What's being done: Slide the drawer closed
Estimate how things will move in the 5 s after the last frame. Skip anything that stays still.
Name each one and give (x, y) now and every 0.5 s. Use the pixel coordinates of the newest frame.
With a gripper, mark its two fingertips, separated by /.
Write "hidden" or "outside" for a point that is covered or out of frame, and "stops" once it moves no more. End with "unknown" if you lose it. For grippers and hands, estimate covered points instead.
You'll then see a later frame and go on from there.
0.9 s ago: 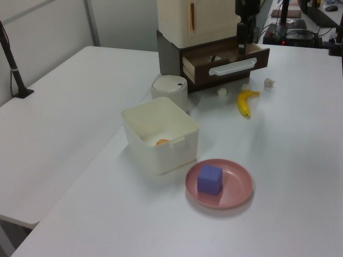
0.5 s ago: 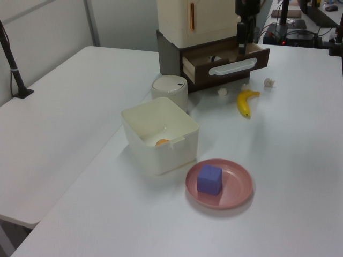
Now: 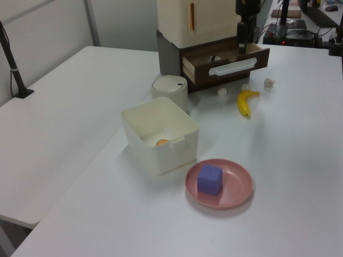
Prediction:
gripper: (249, 43)/(243, 53) (248, 42)/(242, 52) (248, 44)/(242, 53) (248, 47)/(243, 54) (246, 50)/(244, 54) (246, 53)/(246, 54) (242, 55)/(242, 55) (231, 56)/(231, 56) (234, 60)/(233, 60) (237, 78)/(237, 78) (234, 83)/(234, 83)

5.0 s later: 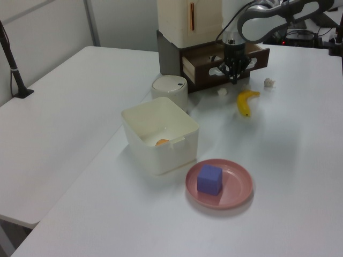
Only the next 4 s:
brown drawer with white handle: (226, 62) (224, 59) (219, 55) (216, 52) stops
gripper: (234, 82)/(234, 82) (235, 73)/(235, 73) (231, 64)/(231, 64) (225, 57)/(224, 57) (223, 56)/(222, 56) (219, 49)/(219, 49) (226, 54)/(225, 54) (230, 68)/(230, 68) (243, 57)/(238, 65)

